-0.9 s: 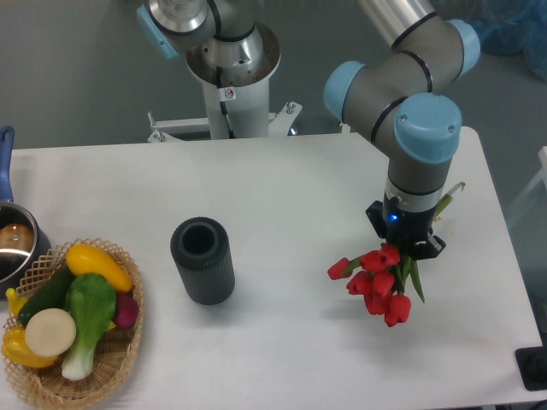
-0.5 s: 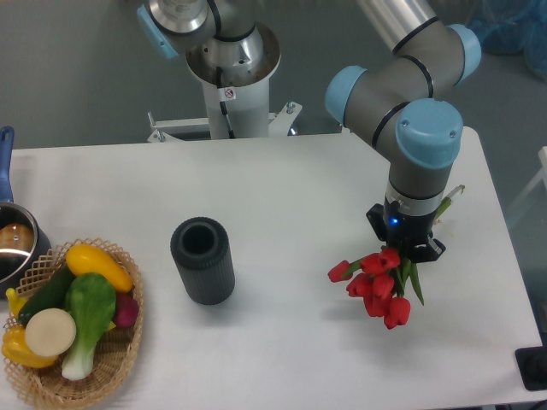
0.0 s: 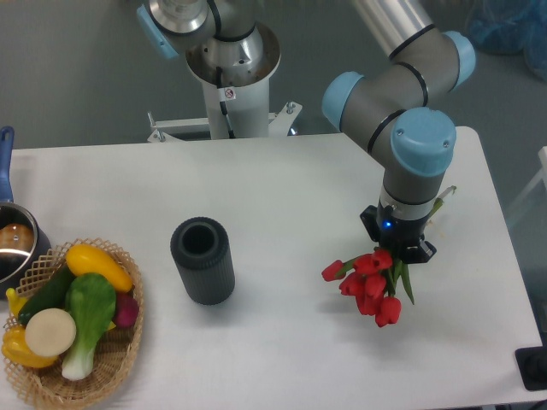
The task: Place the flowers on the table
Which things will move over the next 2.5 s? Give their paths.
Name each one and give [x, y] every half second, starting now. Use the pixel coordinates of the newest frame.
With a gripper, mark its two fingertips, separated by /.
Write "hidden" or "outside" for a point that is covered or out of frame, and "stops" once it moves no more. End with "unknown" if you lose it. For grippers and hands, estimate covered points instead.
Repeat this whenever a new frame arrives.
red tulip bouquet: [385, 271] [371, 276] [358, 282] stops
gripper: [394, 262]/[389, 258] [382, 268]/[377, 264] [382, 275]/[363, 262] [394, 279]/[355, 251] [414, 264]/[371, 237] [432, 255]/[387, 230]

